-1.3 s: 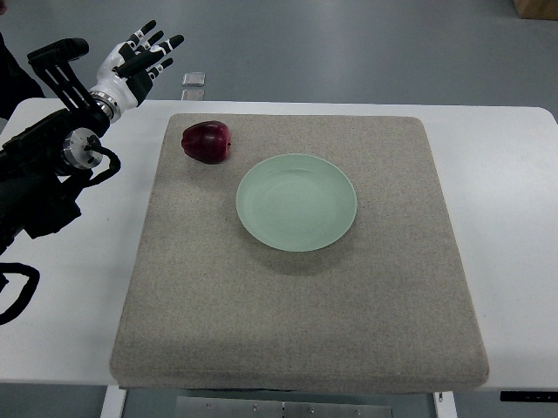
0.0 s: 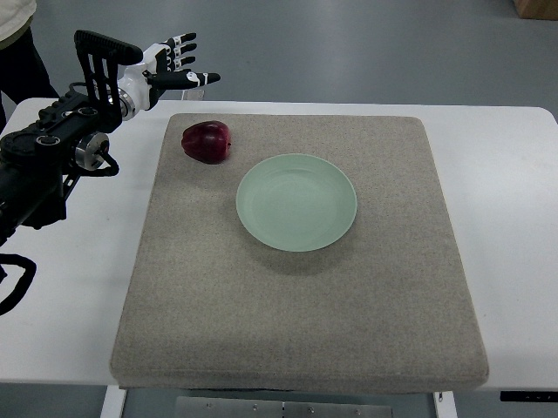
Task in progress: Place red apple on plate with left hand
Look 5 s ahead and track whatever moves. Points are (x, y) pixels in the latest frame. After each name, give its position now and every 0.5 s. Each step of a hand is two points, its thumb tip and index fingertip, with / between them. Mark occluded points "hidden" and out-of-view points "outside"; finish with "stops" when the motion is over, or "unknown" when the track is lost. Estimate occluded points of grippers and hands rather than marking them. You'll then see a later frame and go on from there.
dark red apple: (207, 142) (207, 142) (207, 142) (207, 142) (207, 142) (207, 143) (210, 142) (233, 136) (284, 160) (289, 179) (289, 184)
black and white robot left hand: (218, 77)/(194, 36) (218, 102)/(212, 57) (219, 126)/(230, 78) (219, 150)/(248, 99) (212, 164)/(241, 115) (207, 168)/(235, 122) (212, 161)/(235, 126) (234, 156)/(258, 121) (281, 181)/(311, 145) (287, 199)/(317, 165) (285, 205)/(315, 170)

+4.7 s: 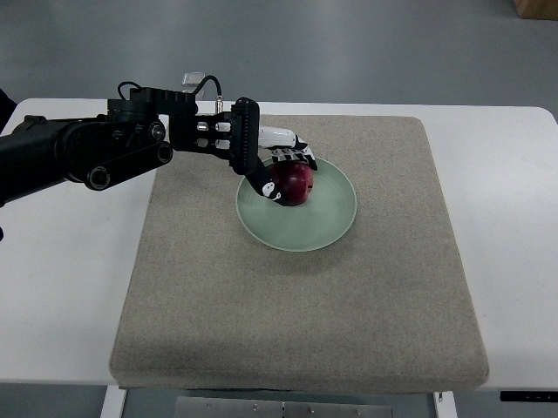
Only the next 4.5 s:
black and white robot left hand: (286, 204)/(316, 169) (285, 206)/(315, 171) (280, 206)/(322, 156) (250, 169)/(279, 115) (221, 121)/(227, 61) (216, 87)/(197, 40) (212, 61)/(182, 25) (191, 40)/(160, 18) (186, 28)/(154, 16) (185, 25)/(153, 14)

